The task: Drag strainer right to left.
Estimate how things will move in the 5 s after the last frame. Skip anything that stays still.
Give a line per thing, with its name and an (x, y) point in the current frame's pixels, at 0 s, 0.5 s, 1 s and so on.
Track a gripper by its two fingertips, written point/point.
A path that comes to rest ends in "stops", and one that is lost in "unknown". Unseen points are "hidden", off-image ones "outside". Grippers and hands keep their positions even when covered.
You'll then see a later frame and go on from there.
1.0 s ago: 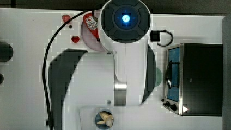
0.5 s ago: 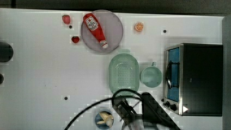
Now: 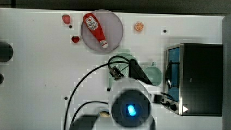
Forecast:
green oval strainer: (124, 74) (124, 74) (123, 74) (123, 74) (121, 75) (111, 75) (100, 78) (88, 77) (75, 76) (65, 75) (55, 76)
gripper: (131, 94)/(118, 75) (122, 95)/(117, 79) (114, 86)/(111, 71) (113, 86)/(111, 72) (109, 84)/(108, 69) (99, 86)/(97, 72) (89, 86)/(88, 71) (75, 83)/(75, 68) (65, 85)/(66, 70) (57, 83)/(58, 69) (46, 85)/(47, 71)

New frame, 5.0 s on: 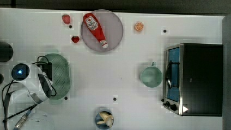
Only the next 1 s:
green oval strainer: (54, 76) (47, 76) (46, 76)
gripper: (46, 86)/(46, 71) (37, 84)/(38, 70) (46, 89)/(45, 74)

